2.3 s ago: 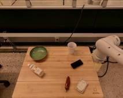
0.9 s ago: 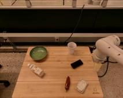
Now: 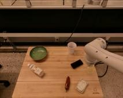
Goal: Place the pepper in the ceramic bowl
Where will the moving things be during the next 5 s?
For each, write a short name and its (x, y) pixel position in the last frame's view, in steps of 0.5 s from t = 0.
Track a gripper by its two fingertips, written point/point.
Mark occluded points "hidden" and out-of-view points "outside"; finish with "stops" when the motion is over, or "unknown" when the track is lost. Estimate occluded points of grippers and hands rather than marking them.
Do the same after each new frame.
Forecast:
robot's right gripper: (89, 74)/(85, 60) (86, 75)/(80, 62) (83, 77)/(76, 64) (82, 78)/(73, 66) (81, 79)/(71, 68) (81, 80)/(69, 70) (80, 81)/(68, 72) (80, 83)/(67, 74) (79, 84)/(67, 76) (78, 85)/(66, 77) (78, 86)/(65, 78)

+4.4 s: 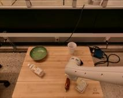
red chili pepper: (67, 83) (67, 83) (67, 83) (67, 83) (68, 84) (69, 83) (69, 80) (68, 77) (67, 74) (65, 70) (63, 67)
robot's right gripper: (78, 85)/(66, 77) (78, 86)/(65, 78) (77, 86)/(65, 79) (77, 86)/(65, 80) (74, 85)/(66, 81) (70, 82)/(69, 82) (70, 79)/(69, 79) (70, 75)/(69, 75) (68, 72)/(67, 71) (67, 69)/(66, 69) (64, 66)/(63, 66)

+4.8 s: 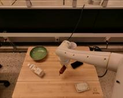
red chili pepper: (64, 68) (61, 65) (58, 63) (55, 60) (52, 58) (49, 55) (47, 53) (45, 51) (43, 50) (41, 50) (41, 50)
robot's right gripper: (65, 67)/(64, 67) (62, 65)/(61, 64) (59, 62)/(58, 62) (57, 60)/(56, 59) (54, 57)/(53, 57) (51, 55)/(50, 55) (48, 53)/(48, 53) (47, 51)/(46, 51) (45, 50)/(44, 49) (43, 49)/(42, 49) (46, 50)/(39, 49)

